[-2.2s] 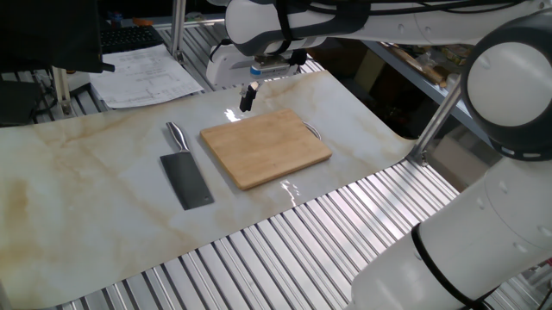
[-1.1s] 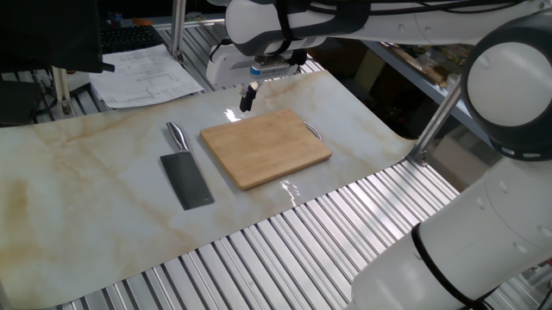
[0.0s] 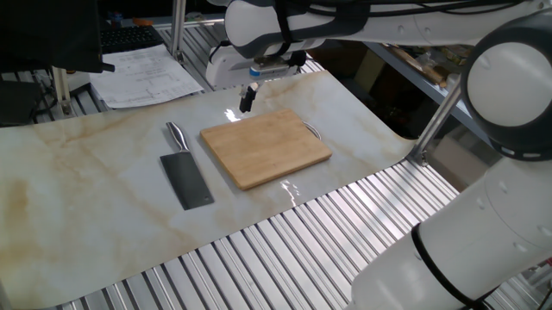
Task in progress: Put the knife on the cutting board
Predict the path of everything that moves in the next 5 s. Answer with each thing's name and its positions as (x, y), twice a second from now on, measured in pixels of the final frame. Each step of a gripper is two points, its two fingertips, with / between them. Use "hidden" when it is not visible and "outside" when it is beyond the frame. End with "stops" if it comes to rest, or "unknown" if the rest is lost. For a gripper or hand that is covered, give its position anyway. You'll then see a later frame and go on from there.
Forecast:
robot gripper: (243, 112)/(248, 111) (242, 113)/(247, 112) (241, 114)/(247, 113) (240, 118)/(244, 117) (236, 124)/(241, 123) (233, 129)/(239, 128) (232, 130)/(237, 129) (230, 132)/(235, 131) (231, 132)/(236, 131) (232, 132)/(236, 131) (226, 134)/(231, 133)

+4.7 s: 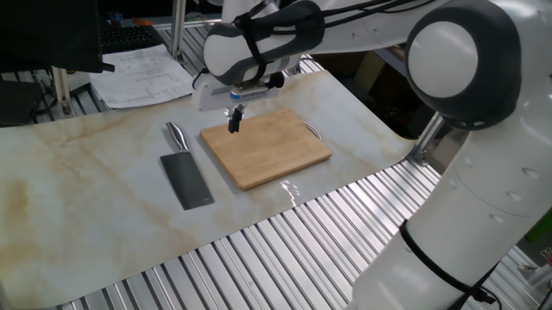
robot gripper: (231, 132)/(236, 131) (223, 136)/(227, 135) (216, 138)/(220, 136) (212, 138)/(217, 136) (206, 138)/(210, 137) (198, 139)/(202, 138) (191, 140)/(196, 139) (189, 141)/(193, 140) (188, 142)/(194, 141) (184, 143)/(195, 142) (180, 144)/(197, 142)

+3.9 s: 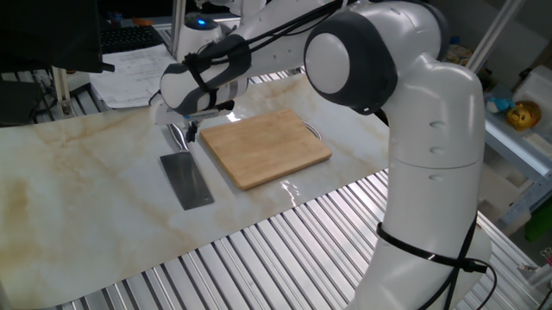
robot gripper: (189, 142)/(193, 141) (185, 143)/(195, 142) (181, 144)/(196, 142) (177, 145)/(198, 142) (174, 146)/(200, 142) (170, 147)/(201, 143) (167, 147)/(201, 143) stops

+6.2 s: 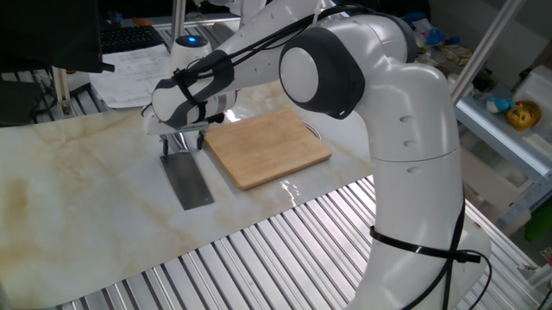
steel cleaver knife: (185, 172) (185, 172) (185, 172) (185, 172) (185, 172) (185, 171) (185, 170) (187, 166) (192, 162) (206, 155) (220, 150)
robot gripper: (166, 155)/(199, 150) (166, 154)/(199, 149) (166, 154)/(200, 149) (170, 154)/(197, 149) (177, 152)/(190, 151) (178, 151)/(191, 149) (179, 149)/(191, 148) (181, 144)/(193, 142) (185, 141)/(198, 138) (197, 134)/(209, 132) (207, 130)/(219, 127)

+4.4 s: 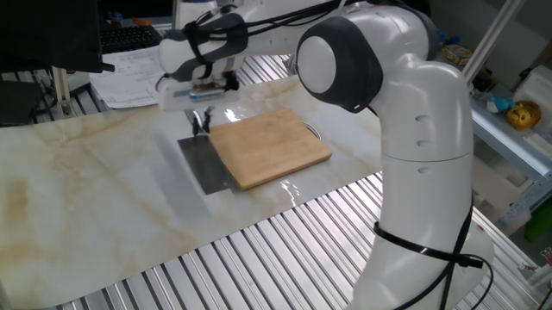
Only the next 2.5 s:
steel cleaver knife: (203, 156) (217, 151) (232, 146) (245, 142) (249, 142) (250, 143)
robot gripper: (195, 135)/(207, 133) (205, 131)/(217, 128) (216, 127)/(227, 123) (226, 124)/(236, 120) (230, 126)/(239, 121) (232, 127)/(241, 122)

